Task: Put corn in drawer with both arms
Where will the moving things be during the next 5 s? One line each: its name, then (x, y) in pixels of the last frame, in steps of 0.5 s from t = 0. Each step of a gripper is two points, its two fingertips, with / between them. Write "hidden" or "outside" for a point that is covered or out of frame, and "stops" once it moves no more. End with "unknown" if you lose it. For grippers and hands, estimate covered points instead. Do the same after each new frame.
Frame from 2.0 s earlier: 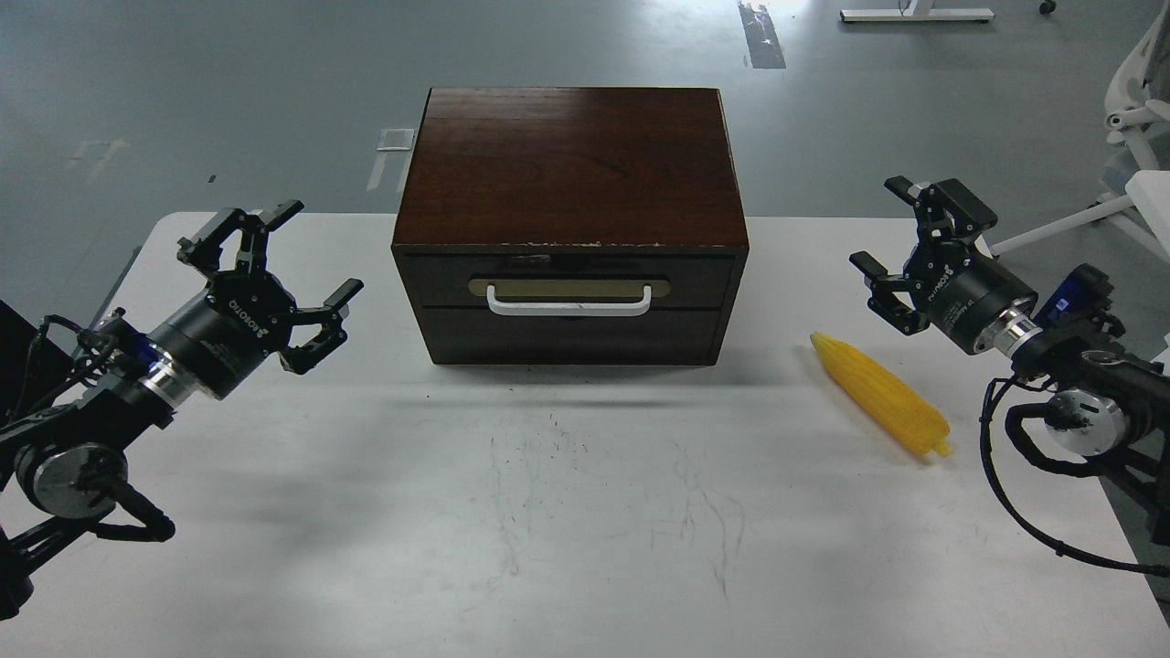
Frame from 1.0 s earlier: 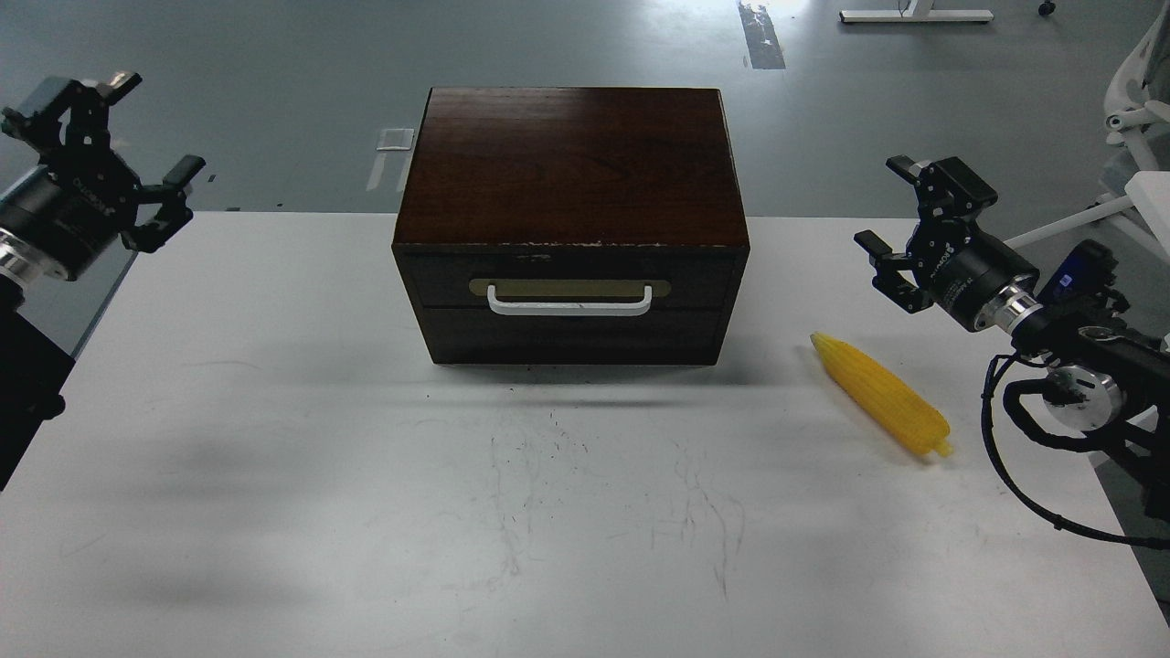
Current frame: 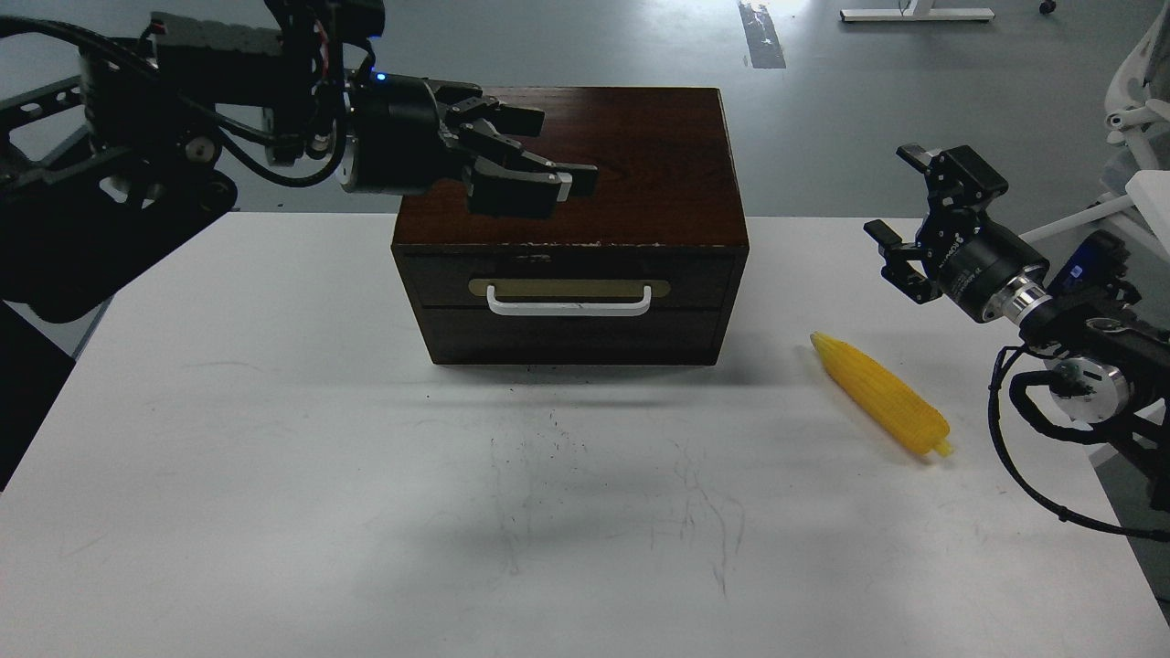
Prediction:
dark wooden drawer with white handle: (569, 285) (569, 285) (569, 285) (569, 285) (569, 285) (569, 293) (570, 309) (570, 326) stops
robot's left gripper: (598, 175)/(550, 123) (616, 318)/(592, 238) (589, 352)/(574, 271) (581, 361)/(566, 283) (578, 367)/(562, 291) (577, 390)/(564, 314) (583, 437)/(577, 355) (589, 485)/(590, 396) (582, 472)/(586, 382) (595, 429)/(599, 335) (563, 227)/(520, 190)

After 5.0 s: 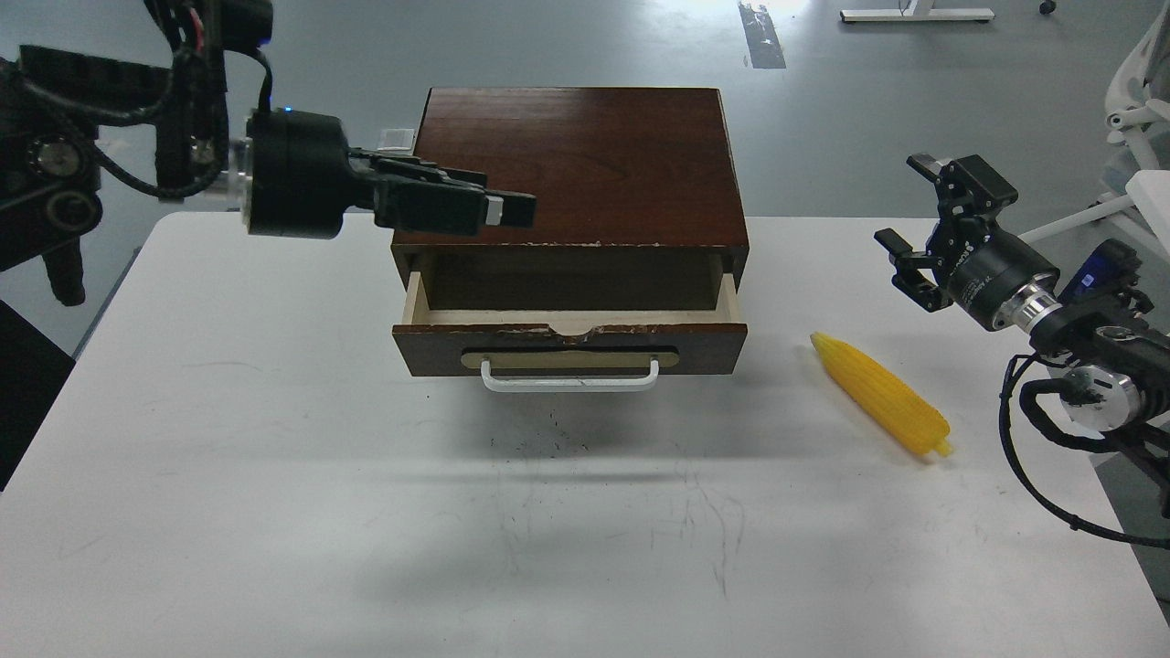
yellow corn cob: (883, 395) (883, 395) (883, 395) (883, 395) (883, 395) (886, 334) (819, 192) (603, 143) (532, 245) (540, 281) (543, 292)
robot's left gripper: (557, 222)/(514, 188) (280, 39)/(314, 133) (232, 113)/(283, 195) (206, 117)/(269, 193) (201, 117)/(264, 193) (200, 116)/(263, 192) (195, 110)/(260, 187) (181, 99)/(249, 178) (176, 98)/(244, 177) stops
robot's right gripper: (919, 161)/(885, 230) (918, 162)/(885, 231) (880, 230)/(900, 278) (896, 362)/(951, 361) (874, 394)/(920, 388) (889, 397)/(889, 397) (883, 147)/(883, 147) (623, 132)/(623, 132) (562, 246)/(562, 246) (576, 287)/(576, 280) (575, 312)/(579, 272)

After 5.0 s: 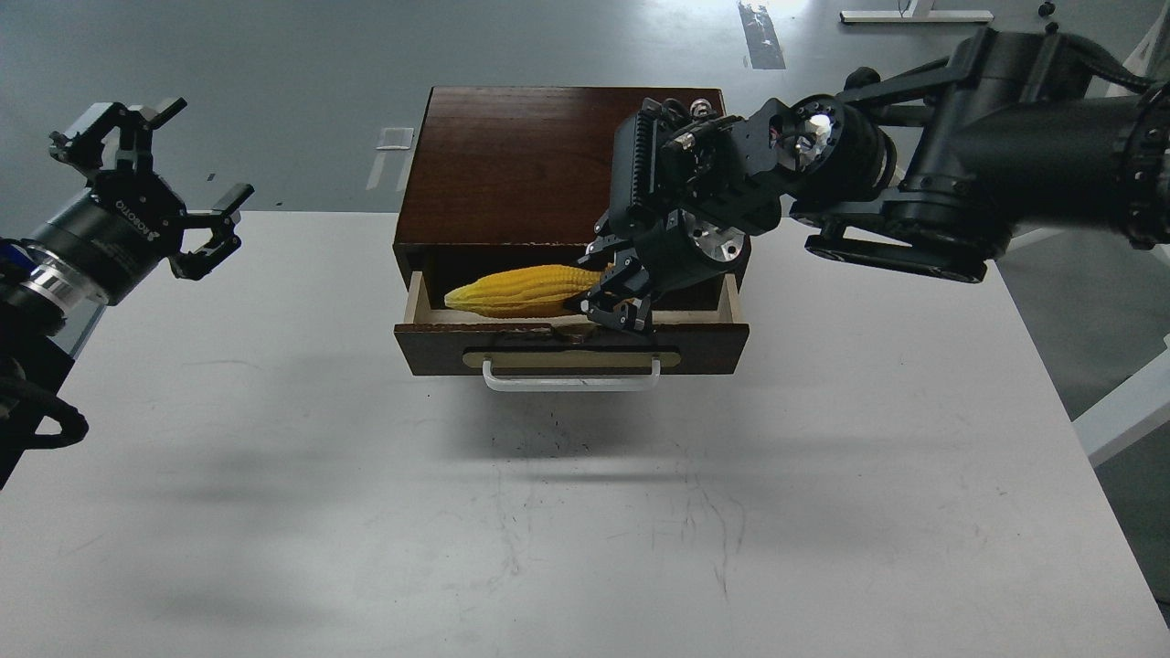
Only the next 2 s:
yellow corn cob: (543, 292) (569, 311) stops
robot's right gripper: (575, 314)/(580, 270) (574, 316)/(580, 266) (554, 231)/(575, 169) outside/(775, 17) (902, 99)/(869, 169)

